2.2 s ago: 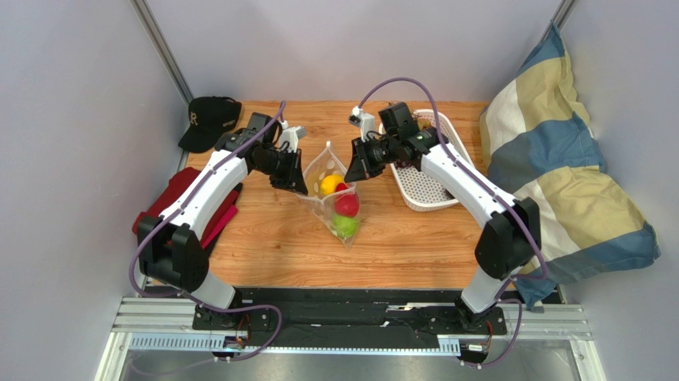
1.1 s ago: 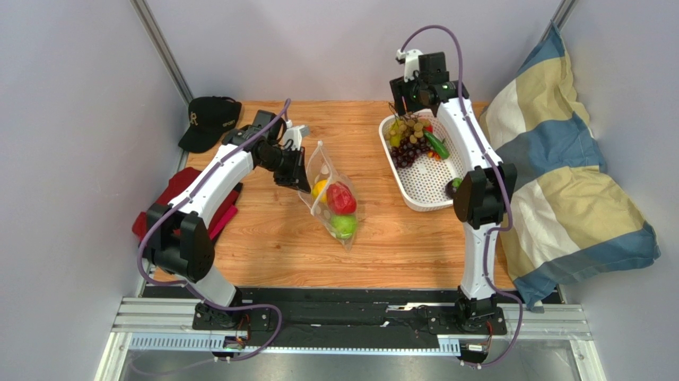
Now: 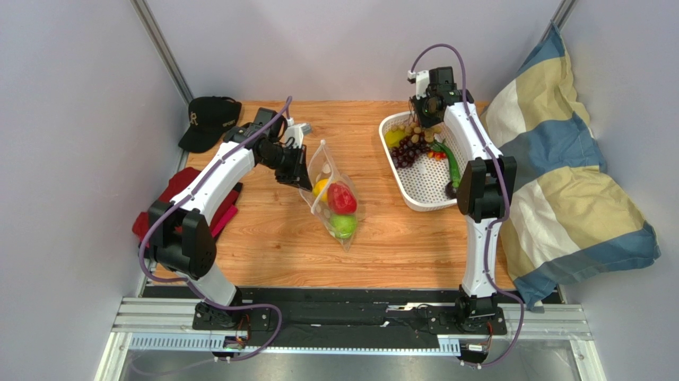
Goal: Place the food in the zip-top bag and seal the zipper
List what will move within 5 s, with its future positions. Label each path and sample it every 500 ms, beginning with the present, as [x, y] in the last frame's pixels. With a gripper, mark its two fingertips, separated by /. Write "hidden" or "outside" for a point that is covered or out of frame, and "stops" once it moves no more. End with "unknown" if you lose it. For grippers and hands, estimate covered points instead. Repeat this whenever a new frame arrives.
clear zip-top bag: [333, 195] [333, 195] [333, 195] [333, 195] [333, 195] [333, 195] [338, 197] [342, 195] [344, 201] [345, 201] [341, 206]
tan longan bunch with stems: [419, 129] [420, 123] [416, 139] [415, 161] [421, 166] [421, 166] [422, 152] [387, 126] [353, 165] [357, 185] [345, 185]
yellow lemon: [321, 190] [321, 190] [321, 190] [321, 190] [321, 190] [322, 190] [329, 190] [337, 186] stops
red bell pepper: [341, 198] [341, 198] [341, 198] [341, 198] [341, 198] [341, 198] [346, 201] [349, 202] [350, 206] [351, 211] [346, 210]
round green fruit: [344, 225] [344, 225] [344, 225] [344, 225] [344, 225] [344, 225] [346, 228] [338, 227] [333, 226] [330, 226] [325, 226]
robot's left gripper: [312, 189]/[312, 189] [311, 189]/[311, 189] [312, 189]/[312, 189] [312, 189]/[312, 189] [312, 189]/[312, 189] [311, 190]/[311, 190] [319, 193]/[319, 193] [328, 188]/[328, 188] stops
robot's right gripper: [423, 125]/[423, 125] [429, 106]/[429, 106] [426, 129]/[426, 129] [419, 159]/[434, 155] [421, 160]/[444, 158] [418, 161]/[436, 162] [426, 147]/[428, 147] [389, 121]/[391, 121] [352, 162]/[353, 162] [358, 186]/[359, 185] [343, 182]/[345, 181]

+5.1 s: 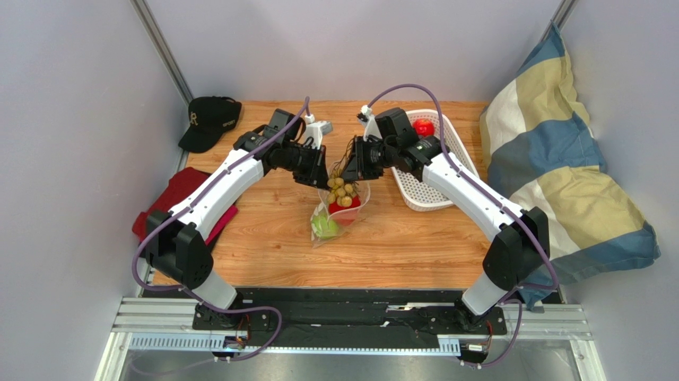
tan longan bunch with stems: [343, 185] [338, 198] [339, 204] [340, 203] [338, 203] [336, 203] [331, 205] [329, 210] [331, 209] [337, 209] [338, 208]
yellow lemon: [338, 192] [337, 194] [338, 192] [338, 189] [339, 190] [346, 194] [359, 202] [355, 206] [357, 207] [362, 208] [364, 208]
red bell pepper: [345, 210] [345, 211] [344, 212] [342, 213] [342, 214] [344, 216] [347, 224] stops
round green fruit: [325, 225] [318, 224] [311, 222] [310, 221] [309, 221] [315, 227] [327, 242] [322, 245] [322, 244] [323, 240] [323, 238]
robot's left gripper: [332, 189]/[332, 189] [333, 188]/[333, 188] [330, 187]/[330, 187] [330, 187]/[330, 187] [329, 188]/[329, 188] [329, 189]/[329, 189] [321, 197]/[321, 197] [312, 185]/[323, 189] [331, 183]/[335, 184] [345, 191]/[345, 191] [346, 191]/[346, 191]
robot's right gripper: [341, 179]/[343, 179] [338, 205]/[339, 205] [334, 195]/[351, 192] [366, 198]/[380, 195] [351, 198]/[366, 197] [357, 201]/[357, 201] [349, 192]/[349, 192] [350, 197]/[350, 197] [350, 196]/[350, 196] [372, 175]/[388, 169] [383, 185]/[390, 164]

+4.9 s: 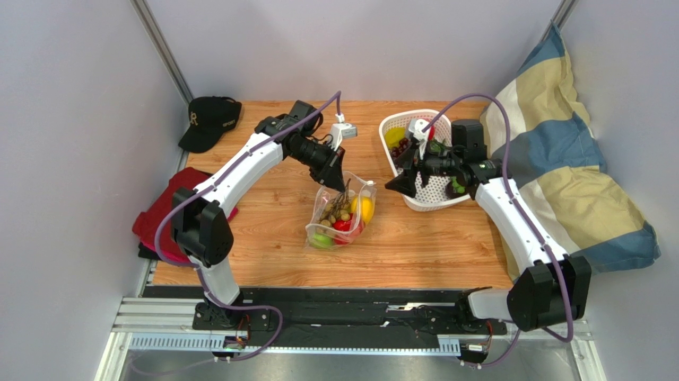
robot's left gripper: [345, 191]/[345, 191] [349, 188]/[349, 188] [349, 187]/[349, 187] [335, 159]/[342, 166] [361, 162]/[364, 174] [376, 173]/[378, 186] [376, 182]/[376, 184] [367, 183]/[367, 185] stops
robot's right gripper: [385, 185]/[392, 164] [371, 193]/[373, 174] [368, 186]/[368, 181] [371, 186]/[371, 186] [371, 187]/[371, 187] [371, 187]/[371, 187] [372, 186]/[372, 186] [374, 187]/[374, 185] [374, 190]/[376, 179] [372, 178]/[372, 177] [375, 177]/[375, 177]

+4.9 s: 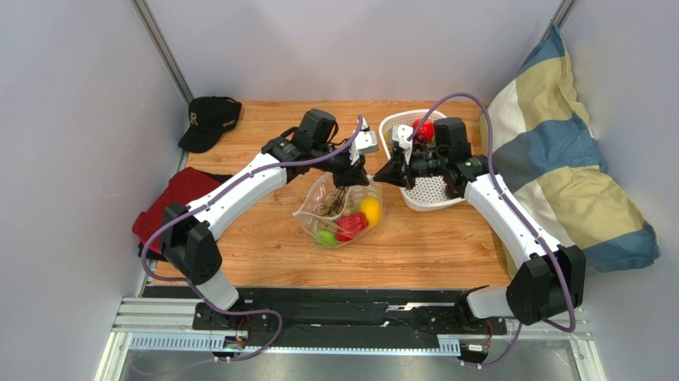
clear zip-top bag: [339, 211] [332, 212] [321, 212] [324, 215] [325, 213] [332, 207] [339, 209] [345, 216] [345, 228] [347, 231] [340, 237]
tan longan bunch with stems: [332, 204] [324, 210] [315, 212] [318, 213] [317, 211] [323, 204] [329, 203] [334, 210] [339, 221] [339, 224] [331, 230]
yellow lemon: [369, 211] [363, 209] [352, 209] [358, 217] [358, 215] [360, 210] [367, 212] [371, 224] [366, 250] [370, 249] [364, 251]
red bell pepper: [350, 226] [342, 223] [331, 223] [333, 226] [333, 223] [337, 216] [342, 217] [345, 224] [341, 240] [343, 242] [338, 247]
round green fruit: [326, 236] [319, 235] [309, 235] [308, 233] [308, 230] [310, 224] [317, 222] [324, 226] [327, 238] [328, 240] [318, 249]
robot's left gripper: [368, 181]/[369, 183] [355, 179]/[355, 181] [345, 185]/[345, 187] [357, 193]/[357, 195] [345, 188]/[346, 190] [314, 193]/[315, 196] [275, 199]/[276, 201] [275, 208]/[275, 208] [271, 207]/[281, 234] [307, 190]/[307, 220] [308, 226]/[308, 226]
robot's right gripper: [375, 178]/[375, 178] [387, 172]/[387, 172] [380, 189]/[387, 165] [361, 189]/[361, 183] [362, 183]/[362, 183] [376, 178]/[376, 178] [383, 178]/[383, 178] [375, 202]/[375, 202] [371, 216]/[371, 216] [373, 222]/[373, 222] [373, 223]/[373, 223]

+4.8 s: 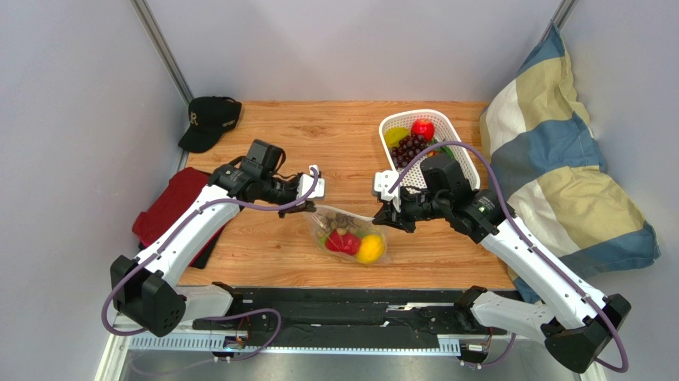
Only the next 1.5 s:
clear zip-top bag: [348, 233] [322, 246] [317, 223] [316, 221]
tan longan bunch with stems: [339, 224] [310, 242] [305, 211] [304, 208]
yellow lemon: [370, 249] [350, 256] [342, 231] [342, 229]
red bell pepper: [343, 241] [326, 261] [316, 228] [315, 225]
round green fruit: [328, 239] [296, 272] [294, 245] [294, 242]
robot's left gripper: [316, 211]/[316, 211] [307, 223]/[307, 223] [285, 163]/[302, 181] [243, 163]/[267, 167]
robot's right gripper: [373, 222]/[373, 222] [366, 215]/[366, 215] [367, 195]/[384, 172] [407, 158]/[433, 150]

